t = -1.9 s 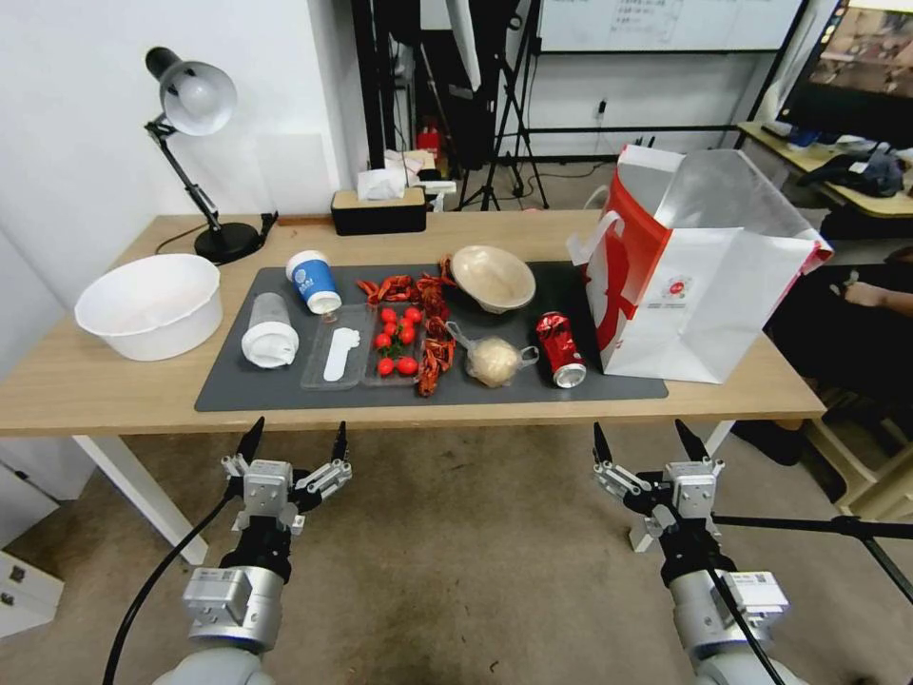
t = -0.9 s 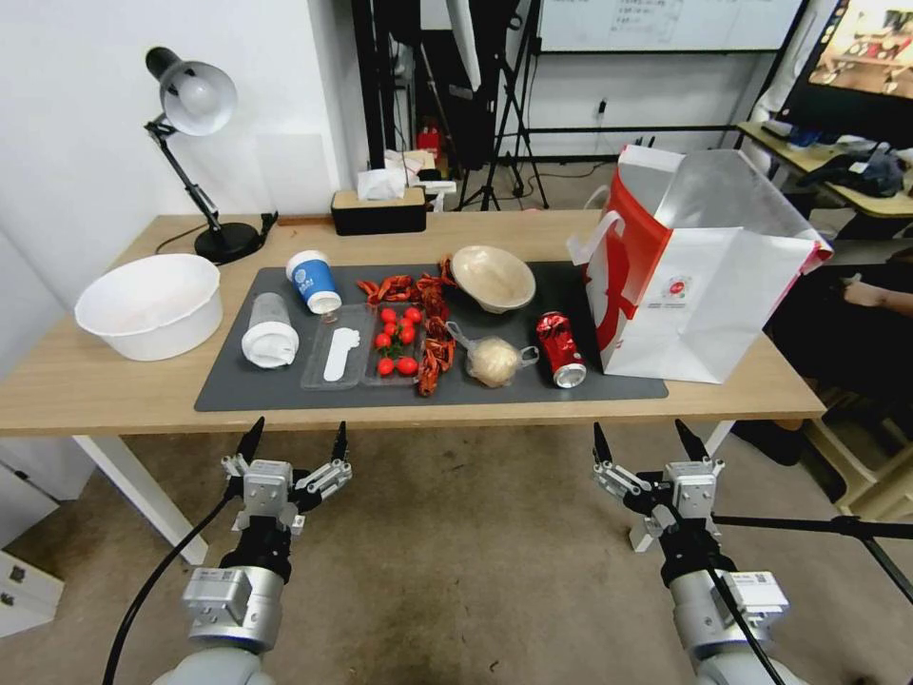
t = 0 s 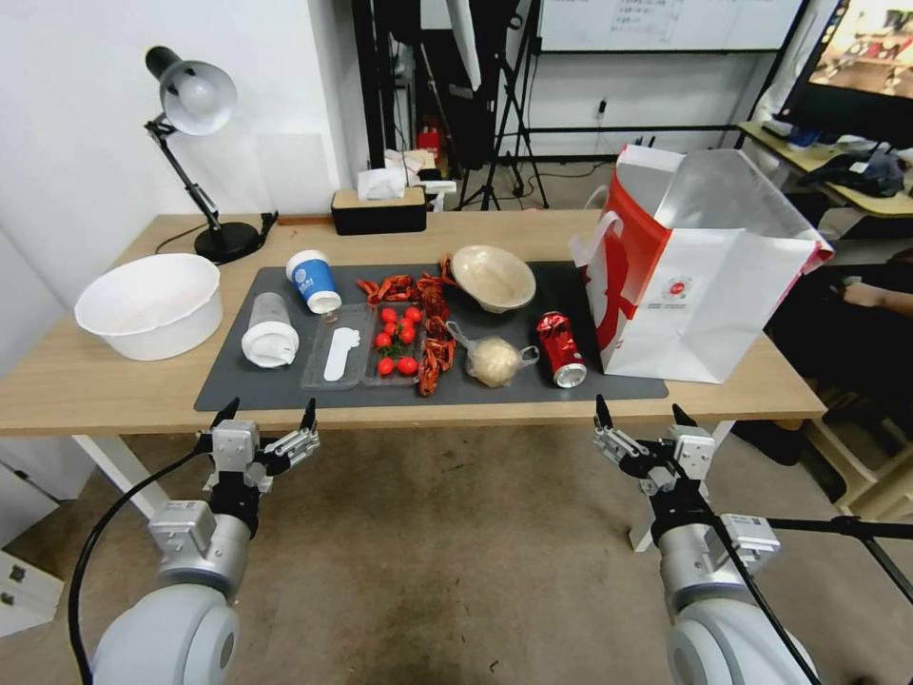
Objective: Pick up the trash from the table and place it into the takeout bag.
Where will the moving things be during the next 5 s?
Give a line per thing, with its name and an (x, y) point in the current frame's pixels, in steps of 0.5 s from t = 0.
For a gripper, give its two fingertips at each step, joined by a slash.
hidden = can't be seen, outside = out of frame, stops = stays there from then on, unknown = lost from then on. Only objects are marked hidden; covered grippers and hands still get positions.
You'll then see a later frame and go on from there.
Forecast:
crushed red soda can: (561, 350) (561, 350) (561, 350) (561, 350) (559, 350) (627, 261) (695, 172) hidden hidden hidden hidden
robot's left gripper: (240, 400)/(313, 400) (239, 400)/(313, 400) (236, 401)/(312, 401) (219, 401)/(296, 398) (222, 402)/(298, 399) (225, 402)/(301, 400) stops
robot's right gripper: (676, 403)/(602, 394) (659, 388)/(589, 383) (635, 372)/(572, 368) (589, 364)/(539, 362) (576, 367)/(546, 366) (568, 329)/(536, 332) (696, 192)/(660, 186) (768, 197)/(729, 184) (777, 210)/(716, 189) (676, 174)/(619, 169) (641, 337)/(565, 359)

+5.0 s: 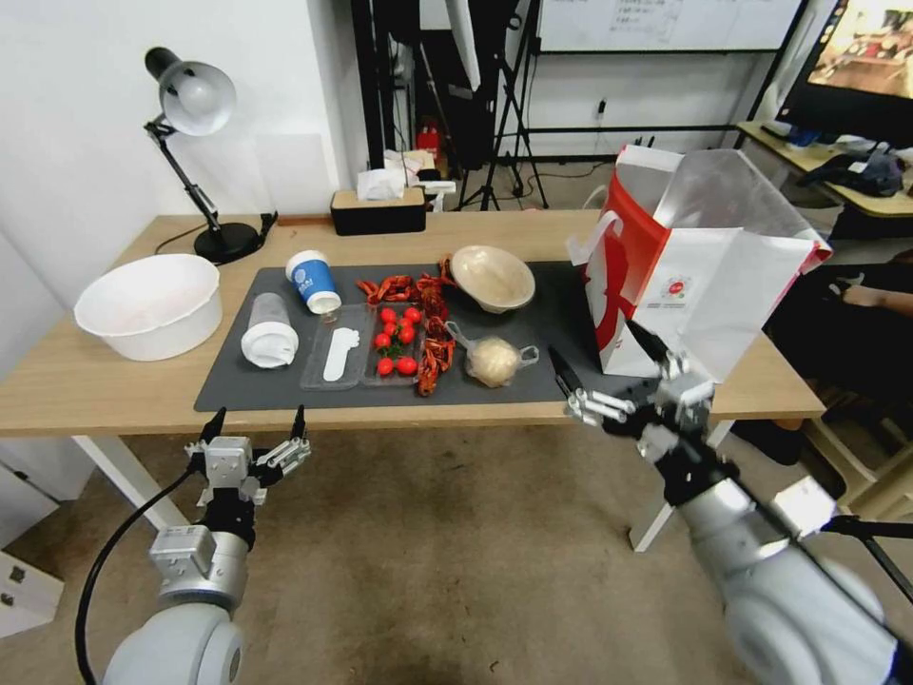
bun in clear plastic bag: (492, 360) (492, 360) (492, 360) (492, 360) (492, 359) (490, 359) (504, 330) (603, 223) (719, 131) hidden hidden
robot's right gripper: (641, 337)/(565, 359) (639, 427)/(568, 434) (620, 393)/(556, 399) (555, 356)/(504, 362) (519, 346)/(474, 352) (501, 352)/(483, 354) (500, 344)/(496, 345) (578, 209)/(573, 209) (778, 141)/(773, 140) (772, 173)/(740, 163) (788, 145)/(721, 120)

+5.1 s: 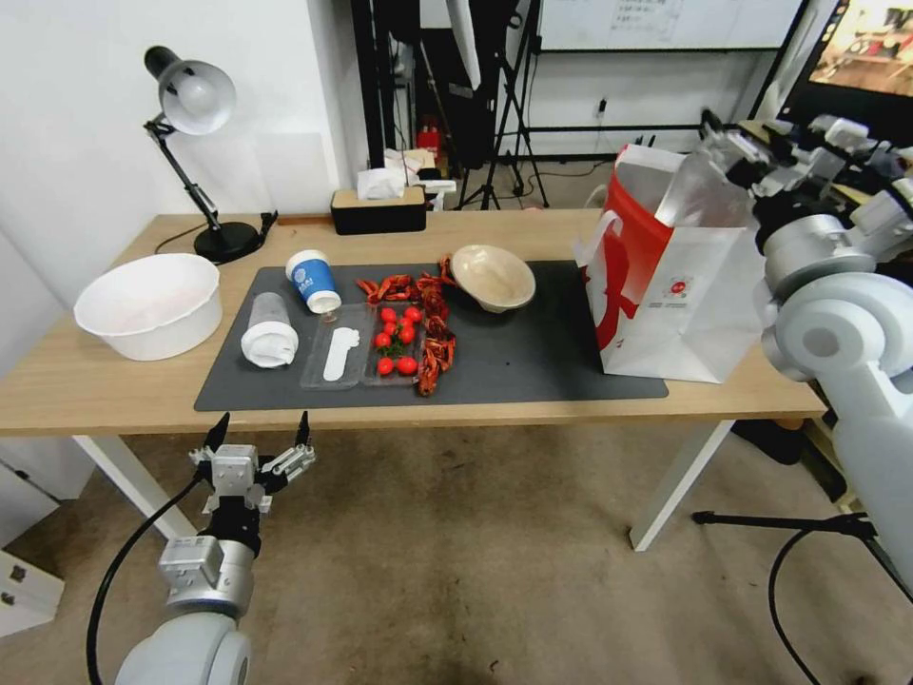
beige paper bowl: (492, 278) (492, 278) (492, 278) (492, 278) (492, 278) (492, 278) (492, 278) (492, 278) (492, 278) (490, 283) (495, 212)
robot's right gripper: (773, 114)/(708, 90) (638, 186)/(569, 209) (611, 292)/(538, 325) (648, 415)/(575, 423) (636, 407)/(565, 411) (578, 362)/(525, 350) (546, 317)/(505, 294) (531, 310)/(495, 286) (522, 311)/(497, 292) (517, 308)/(515, 306) (528, 233)/(528, 233)

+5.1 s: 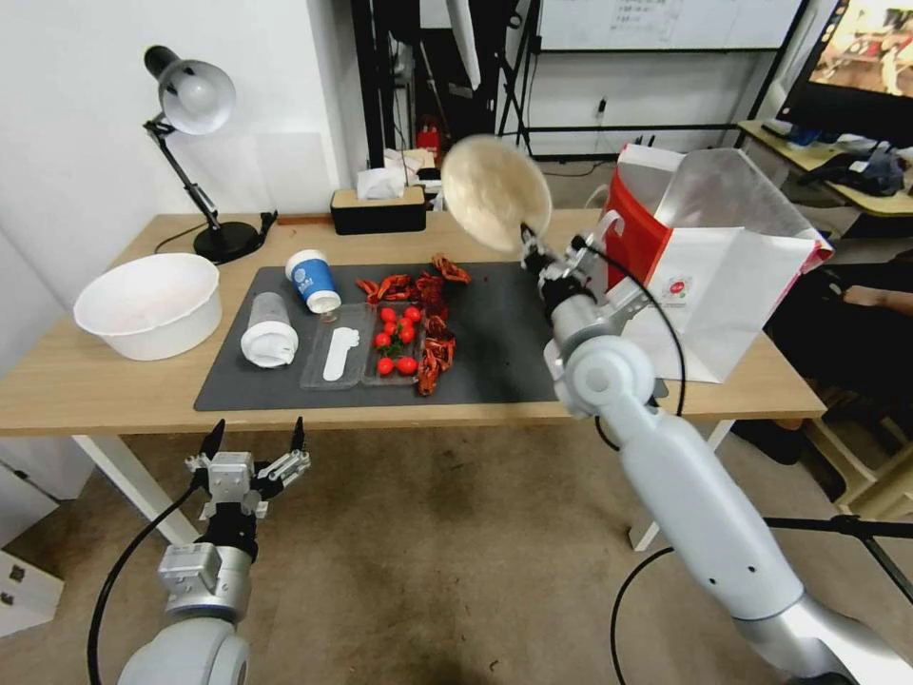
beige paper bowl: (496, 194) (583, 77) (682, 115) (681, 210) hidden hidden hidden hidden hidden hidden hidden
robot's left gripper: (226, 421)/(301, 419) (230, 423)/(304, 420) (237, 424)/(310, 423) (237, 425)/(311, 424) (238, 425)/(311, 423) (237, 424)/(311, 422) (236, 423)/(309, 421) (233, 421)/(307, 420) (233, 416)/(306, 415) (228, 366)/(295, 364) (236, 337)/(299, 335)
robot's right gripper: (529, 215)/(529, 215) (661, 106)/(660, 106) (747, 141)/(747, 141) (766, 140)/(729, 129) (710, 79)/(652, 64) (661, 150)/(593, 158) (661, 298)/(580, 312) (668, 400)/(590, 403) (663, 426)/(588, 427) (660, 413)/(584, 413) (659, 412)/(584, 412)

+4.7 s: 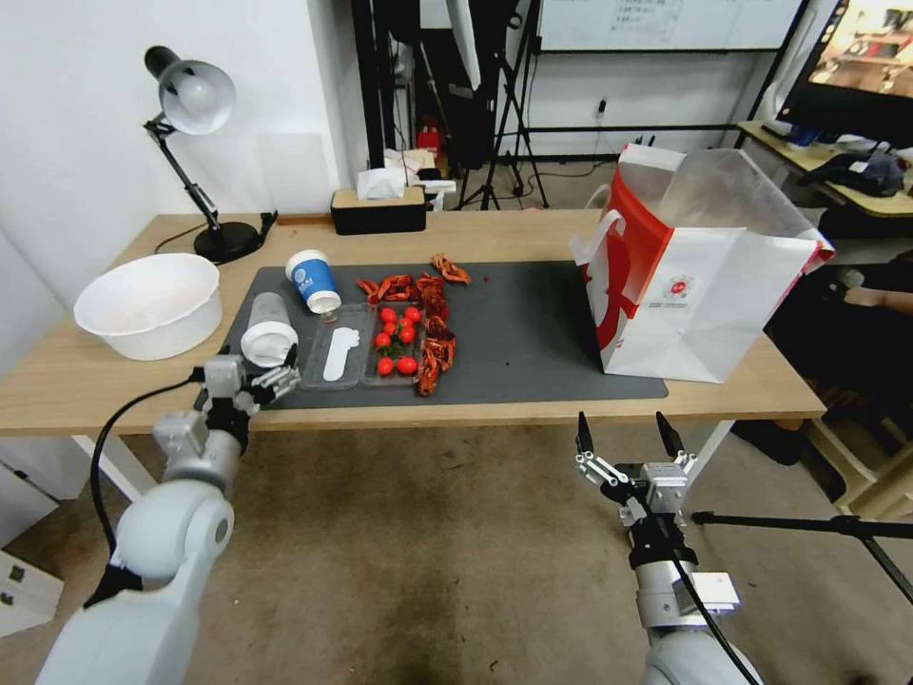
clear plastic cup with white lid: (270, 331) (270, 331) (271, 319) (272, 308) (368, 219) (522, 164) (651, 139) (713, 146) (702, 183) hidden hidden
robot's left gripper: (231, 344)/(296, 342) (239, 335)/(302, 333) (247, 337)/(299, 337) (254, 319)/(299, 321) (359, 206)/(403, 226) (517, 162)/(557, 188) (572, 151)/(614, 179) (685, 145)/(729, 175) (677, 149)/(734, 187) (619, 95)/(684, 117) (455, 147)/(509, 164)
robot's right gripper: (659, 412)/(584, 412) (661, 412)/(586, 411) (662, 412)/(586, 411) (661, 412)/(586, 411) (664, 411)/(590, 409) (670, 408)/(597, 406) stops

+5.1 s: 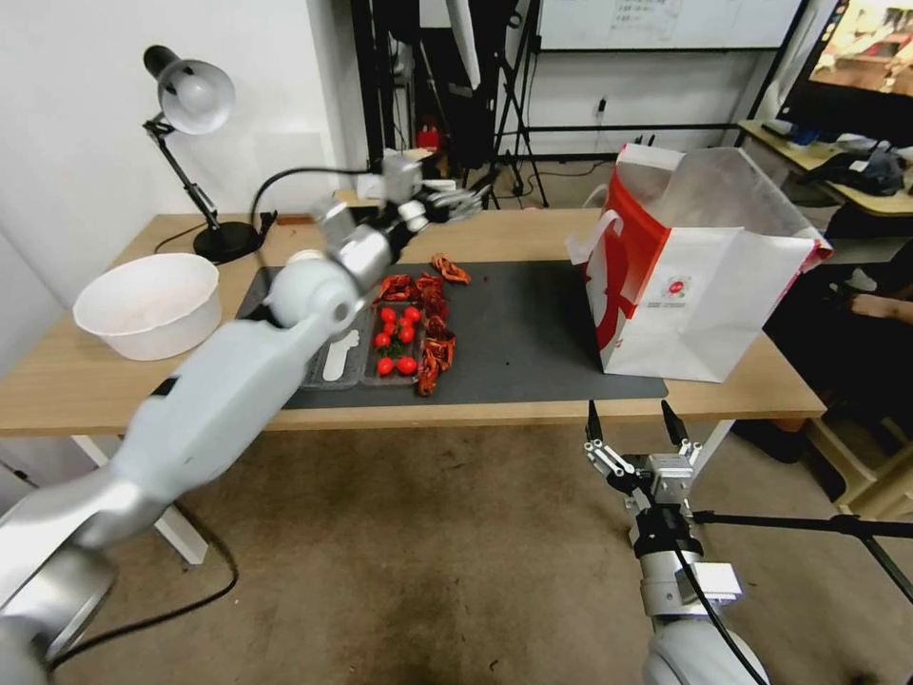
blue paper coffee cup: (314, 281) (314, 281) (314, 281) (314, 281) (314, 281) (314, 281) (314, 281) (314, 281) (314, 281) (312, 278) (336, 236)
robot's left gripper: (437, 158)/(490, 175) (324, 219)/(381, 237) (256, 291)/(320, 305) (190, 358)/(262, 362) (171, 409)/(245, 408) (187, 375)/(259, 378) (267, 305)/(324, 305) (281, 285)/(333, 280) (295, 282)/(342, 277) (304, 286)/(326, 284) (316, 265)/(321, 265)
robot's right gripper: (664, 402)/(594, 401) (657, 402)/(587, 403) (645, 401)/(578, 403) (642, 404)/(576, 406) (645, 407)/(577, 408) (646, 407)/(579, 408) (652, 405)/(583, 406) (655, 404)/(587, 404) stops

